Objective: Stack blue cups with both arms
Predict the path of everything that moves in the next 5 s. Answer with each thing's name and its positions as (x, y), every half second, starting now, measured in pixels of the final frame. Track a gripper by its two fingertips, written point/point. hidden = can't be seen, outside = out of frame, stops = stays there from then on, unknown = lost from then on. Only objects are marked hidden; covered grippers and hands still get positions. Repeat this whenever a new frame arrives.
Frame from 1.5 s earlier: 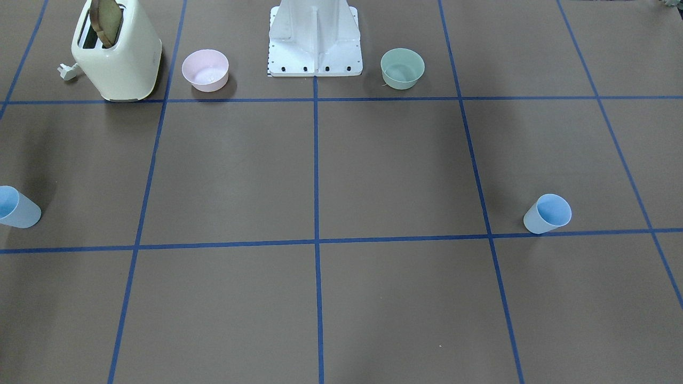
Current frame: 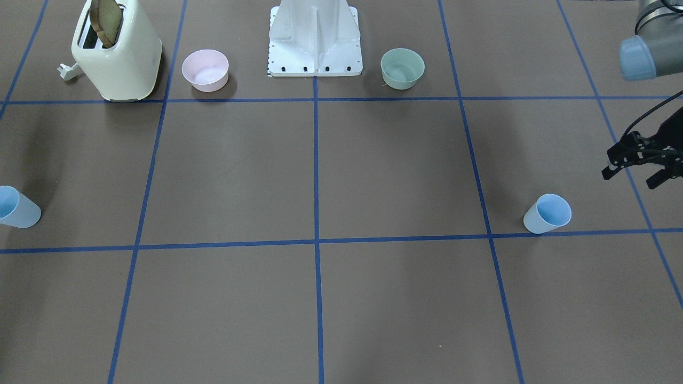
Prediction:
light blue cup: (547, 214) (547, 214) (547, 214) (547, 214) (547, 214) (547, 214) (547, 214) (545, 214) (535, 212) (496, 202) (453, 190)
robot's left gripper: (649, 184)/(607, 175) (622, 204)/(580, 195) (615, 216)/(574, 206) (605, 222)/(565, 212) (597, 225)/(558, 215) (595, 226)/(557, 217) (580, 225)/(552, 218) (565, 223)/(555, 221) (552, 220)/(551, 219) (534, 206)/(533, 206) (482, 194)/(481, 194)

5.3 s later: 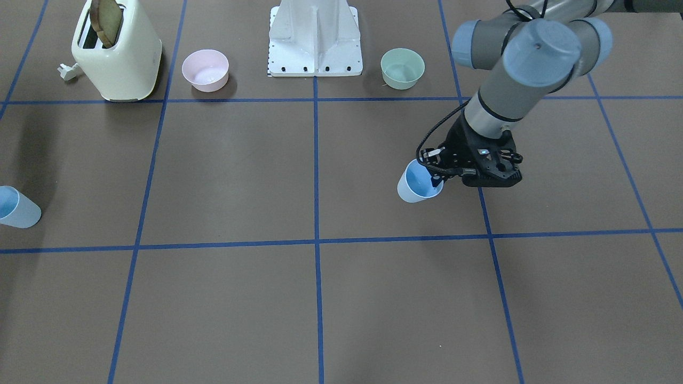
light blue cup: (419, 181) (383, 171) (363, 165) (354, 161) (345, 157) (336, 157) (326, 157) (317, 157) stops
light blue cup: (14, 207) (14, 207) (13, 207) (11, 208) (10, 209) (19, 209) (28, 210) (36, 210) stops
robot's left gripper: (437, 183)/(436, 183) (394, 171)/(393, 171) (376, 164)/(375, 164) (364, 158)/(363, 158) (362, 157)/(361, 157) (351, 153)/(350, 153) (344, 152)/(342, 152) (335, 155)/(334, 155) (334, 158)/(333, 158) stops
robot's right gripper: outside outside outside outside outside outside (5, 217)/(3, 218) (10, 212)/(8, 213) stops

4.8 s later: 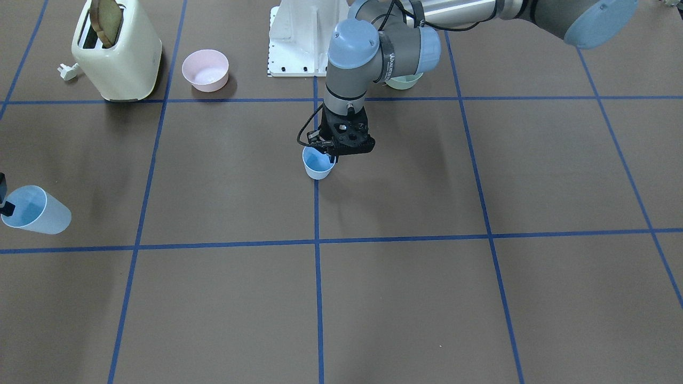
light blue cup: (36, 210) (40, 211) (44, 212) (48, 212) (108, 197) (174, 180) (240, 163) (271, 148) (294, 137) (304, 139) (313, 140)
robot's left gripper: (335, 160)/(334, 160) (338, 162)/(333, 162) (347, 158)/(322, 159) (377, 142)/(339, 140) (450, 151)/(409, 145) (545, 166)/(501, 157) (604, 166)/(562, 155) (629, 164)/(589, 152) (647, 156)/(609, 144) stops
robot's right gripper: (11, 211)/(9, 212) (11, 212)/(10, 212) (11, 212)/(10, 213) (21, 214)/(19, 214) (90, 195)/(88, 195) (180, 179)/(178, 179) (226, 162)/(224, 162) (256, 144)/(255, 144) (279, 132)/(277, 132) (294, 132)/(293, 132) (299, 139)/(297, 139)

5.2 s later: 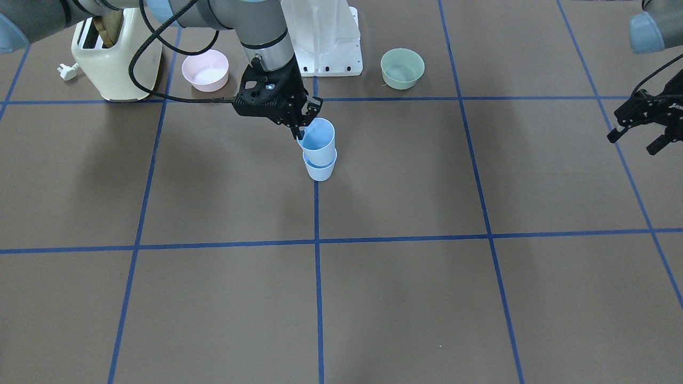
light blue cup: (317, 141) (318, 140) (317, 140) (316, 140) (316, 141) (318, 150) (319, 156) stops
robot's left gripper: (649, 152)/(611, 141) (648, 152)/(611, 141) (648, 152)/(611, 141) (648, 152)/(611, 141) (648, 152)/(611, 141) (648, 153)/(611, 141) (648, 153)/(611, 142) (650, 151)/(612, 139) (663, 144)/(625, 132) (674, 136)/(638, 122) (679, 128)/(643, 116)
robot's right gripper: (300, 139)/(299, 139) (301, 137)/(300, 137) (300, 137)/(299, 137) (300, 137)/(298, 137) (300, 138)/(298, 138) (301, 139)/(296, 139) (314, 139)/(280, 138) (256, 171)/(211, 173) (143, 201)/(92, 208) (15, 203)/outside outside

